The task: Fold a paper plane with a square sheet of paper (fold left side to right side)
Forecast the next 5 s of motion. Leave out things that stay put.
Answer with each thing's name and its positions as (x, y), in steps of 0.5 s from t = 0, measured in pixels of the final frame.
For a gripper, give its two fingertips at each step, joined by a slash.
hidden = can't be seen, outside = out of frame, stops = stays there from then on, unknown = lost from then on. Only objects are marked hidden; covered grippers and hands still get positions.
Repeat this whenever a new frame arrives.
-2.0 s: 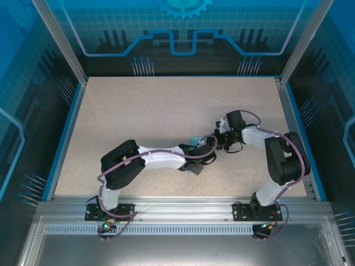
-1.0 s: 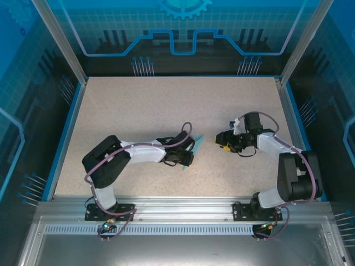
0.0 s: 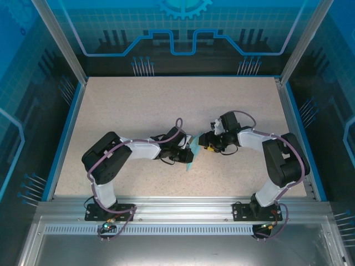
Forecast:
robot's left gripper: (190, 159)/(192, 160) (193, 159)/(195, 160) (193, 159)/(197, 160) (189, 156)/(196, 156) (188, 146)/(194, 145) (192, 145)/(195, 144) (190, 145)/(193, 145) (190, 143)/(193, 142) (193, 143)/(194, 143) stops

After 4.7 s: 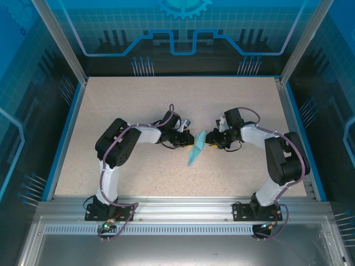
robot's left gripper: (194, 144)/(195, 144) (194, 144)/(195, 144) (195, 144)/(196, 144) (196, 144)/(197, 144) (191, 144)/(197, 143) (192, 153)/(199, 154) (195, 159)/(199, 159) (194, 161)/(196, 161) stops
robot's right gripper: (205, 143)/(209, 144) (200, 140)/(202, 141) (200, 140)/(202, 141) (202, 142)/(204, 143) (203, 143)/(205, 144) (203, 143)/(205, 144) (203, 143)/(205, 144) (203, 143)/(205, 144) (205, 141)/(208, 142) (206, 147)/(209, 148) (197, 151)/(199, 152)

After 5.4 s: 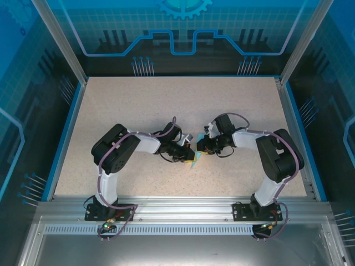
robot's right gripper: (196, 150)/(198, 151) (195, 148)/(197, 149) (195, 149)/(197, 150) (195, 149)/(197, 150) (195, 149)/(197, 150) (195, 149)/(197, 150) (196, 149)/(198, 149) (202, 142)/(204, 143) (210, 133)/(212, 134) (205, 131)/(207, 132) (198, 148)/(200, 149)

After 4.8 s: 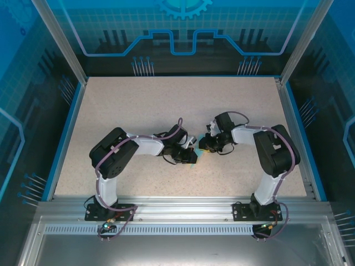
robot's left gripper: (195, 163)/(196, 163) (190, 168)/(192, 168) (185, 174)/(186, 175) (195, 164)/(197, 164) (194, 166)/(195, 166) (194, 166)/(194, 166) (194, 166)/(194, 166) (194, 166)/(194, 166) (188, 167)/(192, 167) (176, 155)/(185, 156) (161, 146)/(173, 146)
robot's right gripper: (199, 148)/(201, 149) (198, 149)/(199, 150) (198, 149)/(199, 150) (197, 149)/(199, 150) (200, 146)/(200, 146) (196, 157)/(196, 157) (198, 153)/(198, 153) (209, 141)/(209, 141) (211, 136)/(214, 137) (215, 127)/(226, 131) (202, 145)/(212, 147)

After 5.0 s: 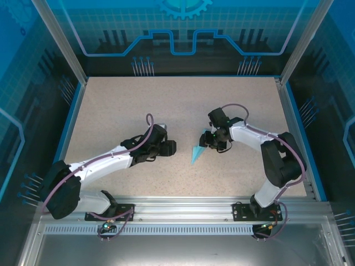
light blue folded paper: (202, 144) (193, 141) (191, 142) (196, 146) (196, 146) (197, 146) (198, 145) (202, 142) (200, 130) (199, 121) (198, 121)
robot's left gripper: (161, 146)/(173, 146) (157, 144)/(169, 144) (150, 143)/(164, 143) (145, 141)/(164, 140) (140, 144)/(160, 143) stops
robot's right gripper: (202, 145)/(212, 148) (204, 141)/(204, 141) (199, 145)/(200, 145) (200, 149)/(208, 148) (189, 157)/(201, 152) (193, 156)/(202, 151) (198, 153)/(202, 151) (203, 149)/(203, 149) (198, 128)/(198, 128) (197, 129)/(198, 129) (195, 130)/(199, 130)

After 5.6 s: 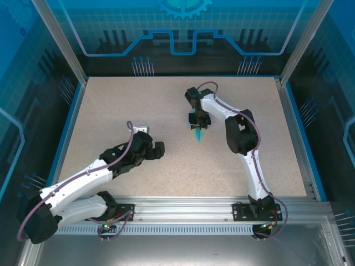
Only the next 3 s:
robot's left gripper: (140, 146)/(160, 145) (141, 144)/(161, 143) (136, 138)/(156, 136) (110, 132)/(129, 126) (109, 132)/(129, 129) (113, 127)/(132, 127) (113, 126)/(132, 124)
robot's right gripper: (195, 129)/(200, 129) (195, 125)/(201, 125) (194, 120)/(208, 119) (228, 127)/(248, 126) (231, 130)/(250, 128) (227, 126)/(245, 123) (227, 124)/(245, 121)

